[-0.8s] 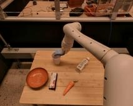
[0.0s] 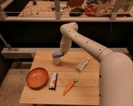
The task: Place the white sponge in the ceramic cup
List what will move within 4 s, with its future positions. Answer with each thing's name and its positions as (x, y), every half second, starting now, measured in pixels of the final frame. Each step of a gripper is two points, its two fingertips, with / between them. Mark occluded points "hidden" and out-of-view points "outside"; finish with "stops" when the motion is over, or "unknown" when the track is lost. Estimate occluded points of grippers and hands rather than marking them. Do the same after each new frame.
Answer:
robot's right gripper: (63, 53)/(62, 53) (63, 53)/(62, 53) (62, 53)/(62, 53) (62, 53)/(62, 53) (62, 53)/(61, 53) (62, 54)/(61, 54) (61, 53)/(60, 54) (63, 53)/(58, 54) (66, 53)/(54, 54)

